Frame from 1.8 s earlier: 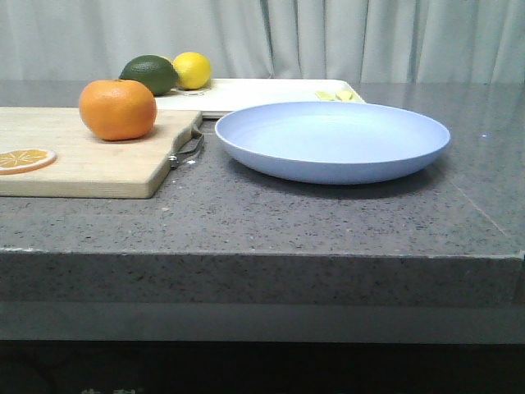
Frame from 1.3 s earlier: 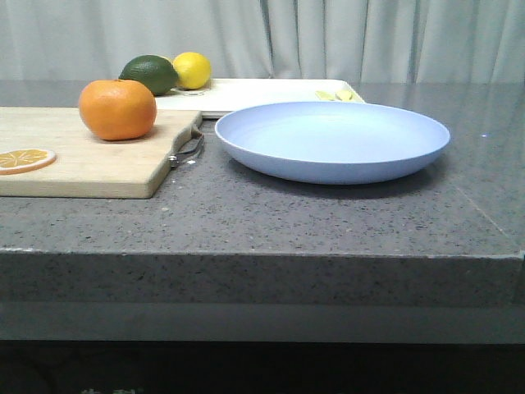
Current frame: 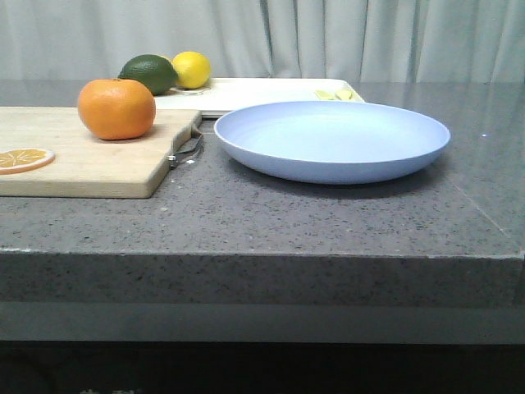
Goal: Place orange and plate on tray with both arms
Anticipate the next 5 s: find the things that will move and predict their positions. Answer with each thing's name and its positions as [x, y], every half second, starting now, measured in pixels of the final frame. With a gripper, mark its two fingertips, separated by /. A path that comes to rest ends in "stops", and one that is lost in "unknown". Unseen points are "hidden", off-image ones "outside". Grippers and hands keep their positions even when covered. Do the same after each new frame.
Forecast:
orange: [117, 110] [117, 110] [117, 110] [117, 110] [117, 110] [117, 110] [117, 110] [114, 109] [133, 85] [239, 106] [324, 123]
robot's left gripper: outside outside outside outside outside outside [96, 80]/[155, 83] [89, 114]/[145, 118] [116, 73]/[161, 76] [273, 74]/[318, 78] [307, 125]/[363, 137]

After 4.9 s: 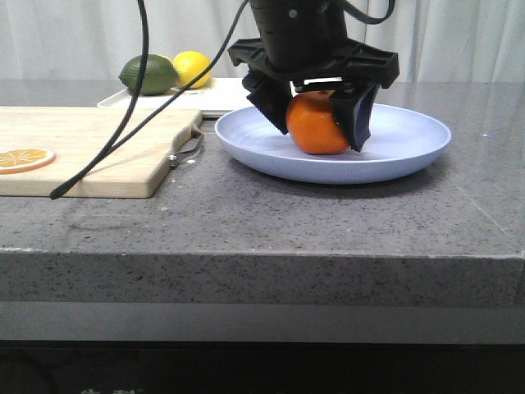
orange: [323, 123] [325, 123] [328, 122] [328, 122] [328, 122] [328, 122] [328, 122] [328, 122] [328, 122] [328, 122] [300, 98]
light blue plate: [332, 142] [332, 142] [332, 142] [332, 142] [332, 142] [332, 142] [332, 142] [332, 142] [332, 142] [332, 142] [309, 115]
robot's left gripper: [309, 125]/[358, 135] [304, 74]/[362, 84] [328, 48]/[330, 48] [323, 24]/[324, 24] [57, 4]/[58, 4] outside outside outside outside outside outside
robot's right gripper: outside outside outside outside outside outside outside outside [505, 40]/outside [426, 109]/[469, 118] [431, 118]/[437, 120]

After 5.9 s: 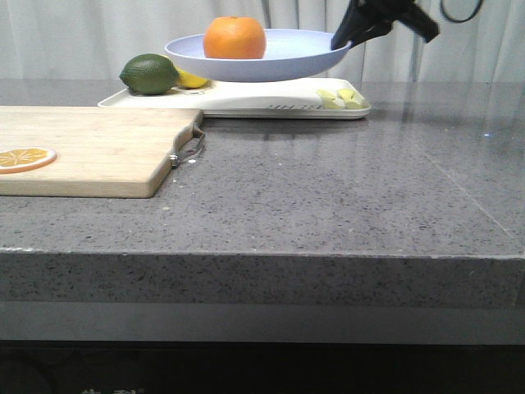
orange: [235, 41] [231, 58] [227, 74] [225, 81] stops
light blue plate: [258, 55] [253, 69] [248, 84] [245, 89] stops
robot's right gripper: [348, 41]/[351, 43] [324, 78]/[326, 80] [319, 79]/[326, 85] [346, 28]/[355, 35] outside outside outside outside outside outside outside

